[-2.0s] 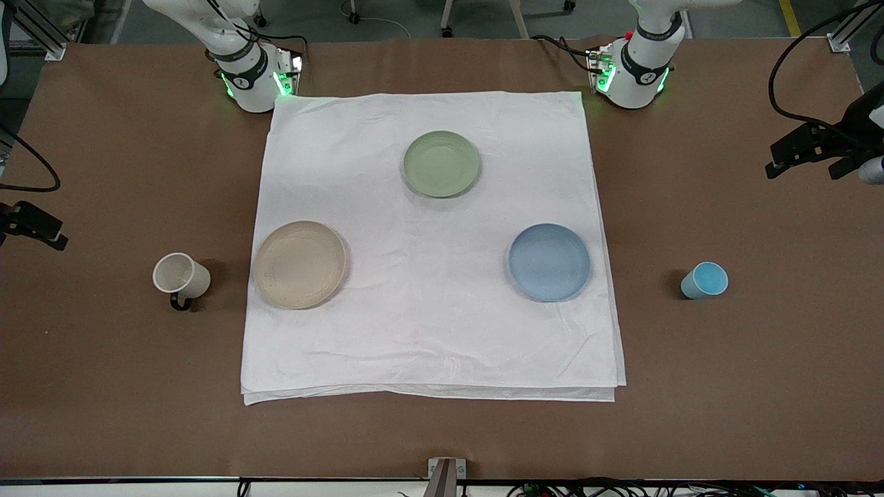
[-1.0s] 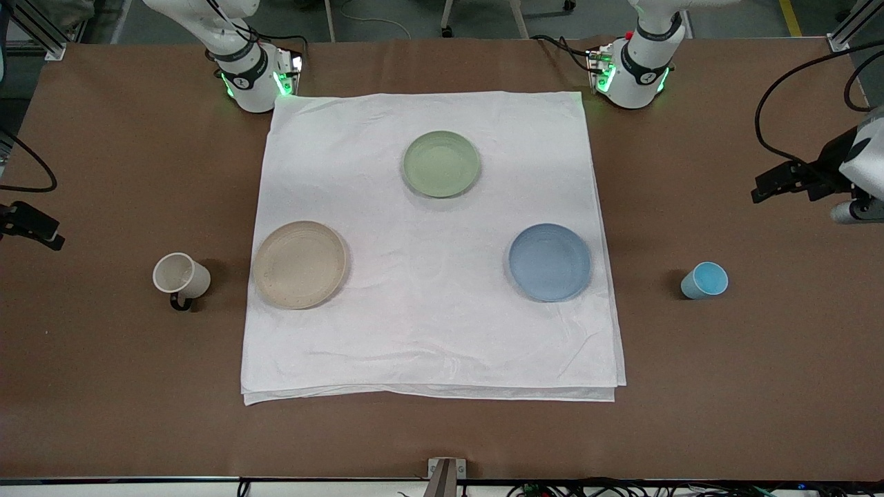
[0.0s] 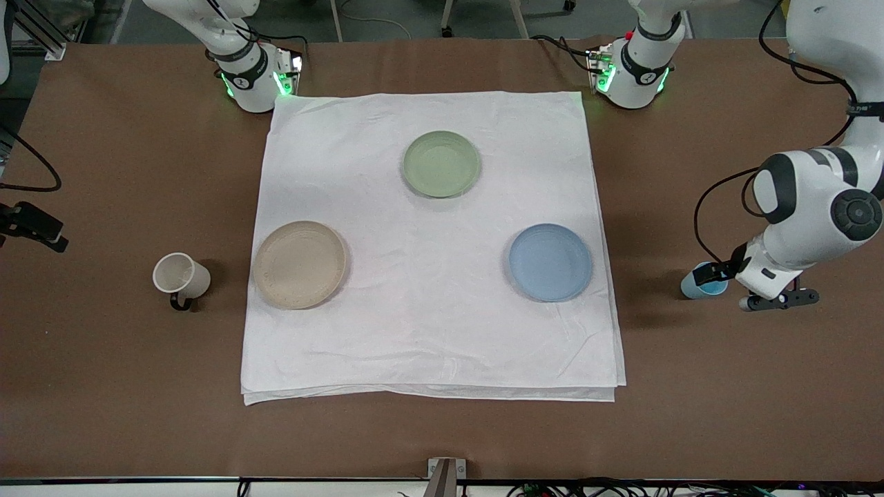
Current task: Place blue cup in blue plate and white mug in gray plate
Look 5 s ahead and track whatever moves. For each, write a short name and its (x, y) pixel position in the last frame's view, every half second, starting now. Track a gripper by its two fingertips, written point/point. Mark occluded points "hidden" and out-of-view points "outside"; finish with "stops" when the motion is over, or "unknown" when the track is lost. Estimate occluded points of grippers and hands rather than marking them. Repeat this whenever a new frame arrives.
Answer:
blue cup: (704, 280) (704, 280) (704, 280) (703, 278) (659, 258) (576, 244) hidden hidden (557, 246) stops
robot's left gripper: (698, 283)/(737, 278) (676, 288)/(708, 282) (682, 284)/(697, 281) (692, 283)/(693, 282) (645, 258)/(646, 257) (553, 244)/(554, 243) (540, 248)/(542, 247) (538, 252)/(566, 244) (612, 195)/(658, 186) (709, 170)/(760, 166) (741, 174)/(798, 170)
robot's right gripper: (4, 244)/(63, 247) (14, 245)/(73, 247) outside/(36, 230) outside/(40, 217) outside/(40, 215) outside/(58, 202) (14, 215)/(75, 215) stops

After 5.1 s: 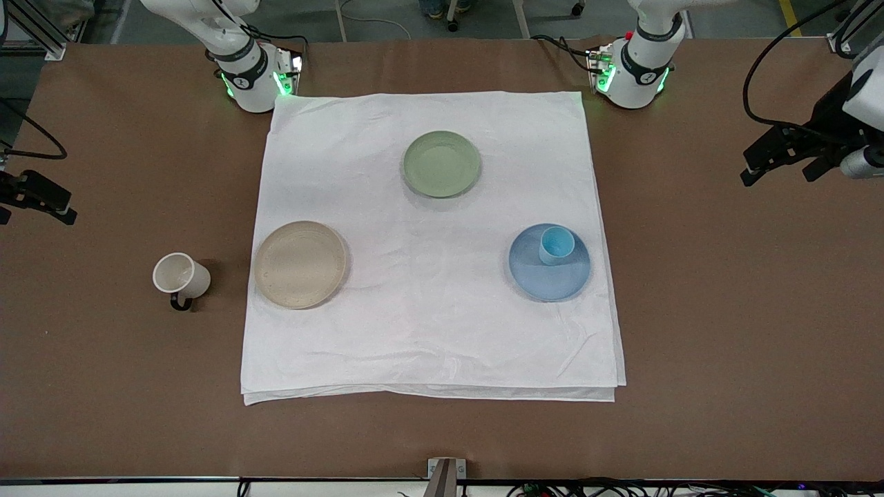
white mug with black handle: (181, 279) (181, 279) (181, 279) (181, 279) (181, 279) (181, 279) (181, 279) (181, 277) (199, 269) (223, 259) (264, 255)
robot's left gripper: (747, 181)/(804, 177) (772, 198)/(831, 198) stops
robot's right gripper: (10, 219)/(72, 219) (32, 234)/(90, 234) (82, 294)/(132, 294) (119, 313)/(161, 313) (138, 309)/(177, 308) (157, 300)/(192, 298) (169, 298)/(193, 296) (173, 299)/(193, 297) (181, 302)/(186, 302) (220, 286)/(224, 286) (272, 282)/(276, 282)

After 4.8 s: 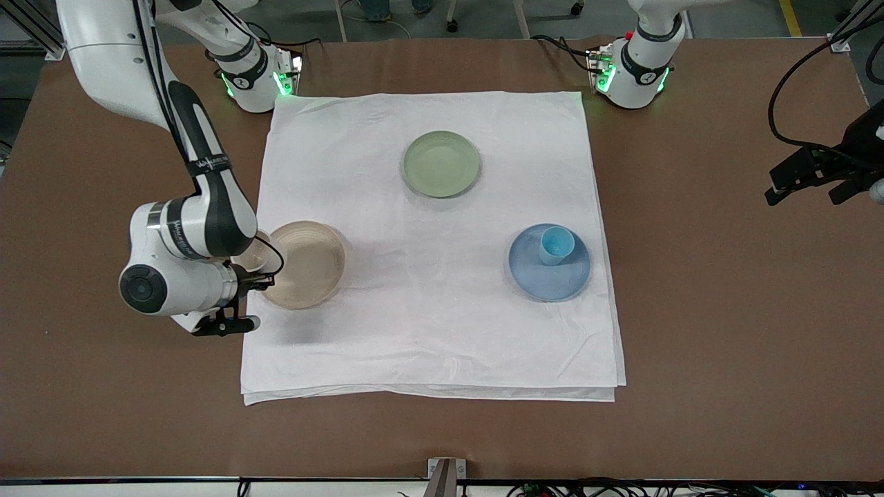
white mug with black handle: (249, 254) (278, 256) (289, 257) (297, 258) stops
robot's right gripper: (261, 280)/(265, 279) (286, 280)/(289, 279) (294, 281)/(297, 281) (270, 288)/(298, 288) (173, 282)/(218, 285) (32, 238)/(83, 247) (9, 232)/(68, 234) (14, 215)/(72, 217) (25, 206)/(82, 207) stops

